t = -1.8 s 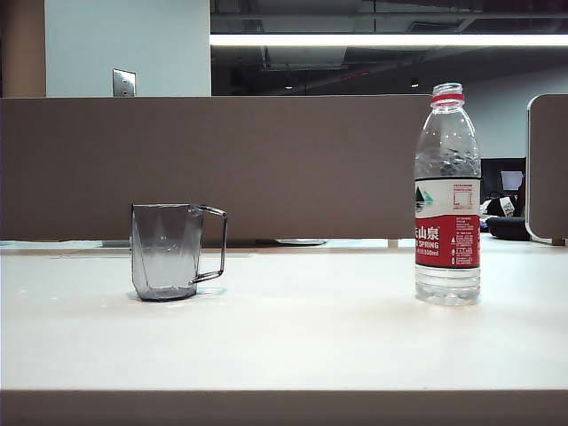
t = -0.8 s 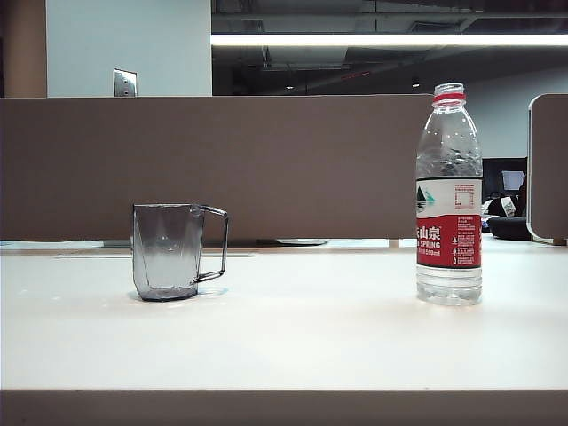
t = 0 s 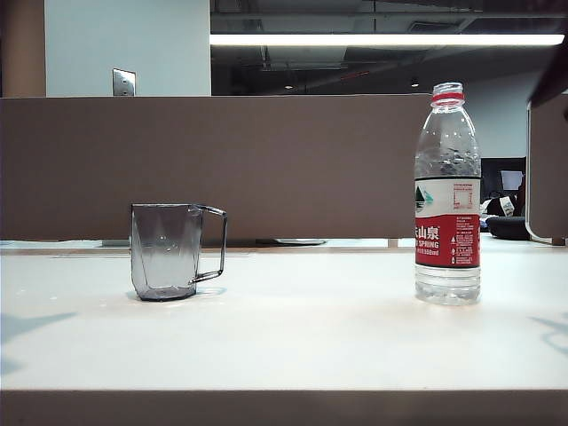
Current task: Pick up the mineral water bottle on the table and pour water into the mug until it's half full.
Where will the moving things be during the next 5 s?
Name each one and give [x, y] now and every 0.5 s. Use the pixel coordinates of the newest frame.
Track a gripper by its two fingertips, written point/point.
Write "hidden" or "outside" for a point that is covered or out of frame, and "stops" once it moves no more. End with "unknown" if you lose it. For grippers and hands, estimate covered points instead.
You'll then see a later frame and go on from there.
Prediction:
clear water bottle with red label: [448, 198] [448, 198] [448, 198] [447, 198] [451, 173] [407, 141] [344, 114] [298, 150] [290, 171] [295, 169] [291, 172]
robot's right gripper: [545, 100]/[566, 108] [466, 187]/[527, 200] [429, 225]/[484, 234] [411, 226]/[462, 234] [423, 223]/[455, 229] [404, 151]/[436, 159] [340, 124]/[371, 121] [302, 186]/[320, 162] [320, 204]/[330, 174] [322, 190]/[327, 161] [319, 198]/[321, 169]

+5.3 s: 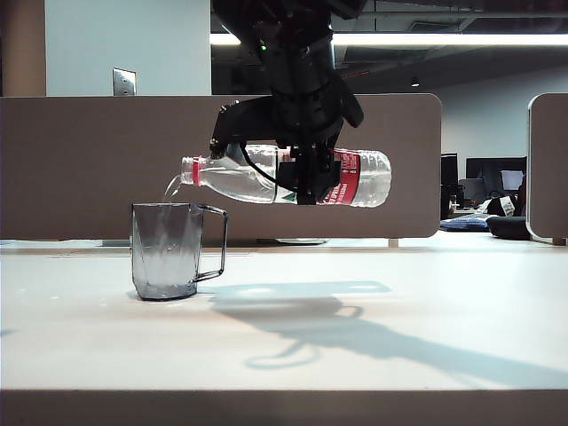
clear water bottle with red label: [289, 176] [292, 172] [292, 170] [294, 169] [295, 168] [297, 167] [289, 139] [300, 98] [332, 132] [350, 176] [363, 173]
robot's right gripper: [319, 194]/[320, 165] [322, 189]/[321, 160] [323, 187]/[321, 157] [324, 185]/[322, 155] [327, 182]/[324, 153] [328, 182]/[325, 152] [312, 167]/[321, 139] [300, 129]/[328, 117] [319, 150]/[346, 152] [332, 204]/[360, 206] [342, 201]/[373, 205]

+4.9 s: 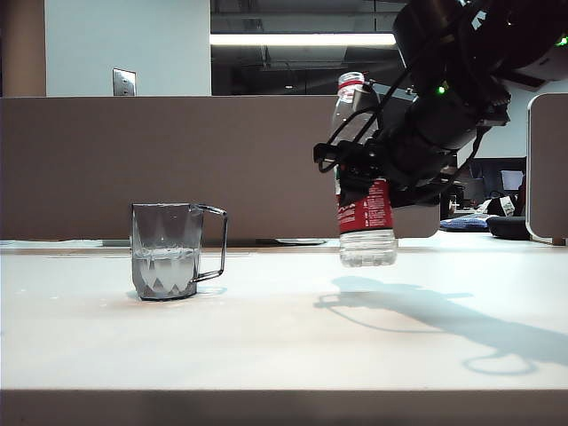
clear water bottle with red label: [361, 172] [376, 184] [373, 197] [378, 198] [383, 198] stops
robot's right gripper: [341, 201]/[371, 205] [352, 212]/[391, 215] [339, 220]/[402, 225] [350, 229]/[414, 230] [355, 188]/[421, 194] [395, 98]/[461, 112] outside outside outside outside outside

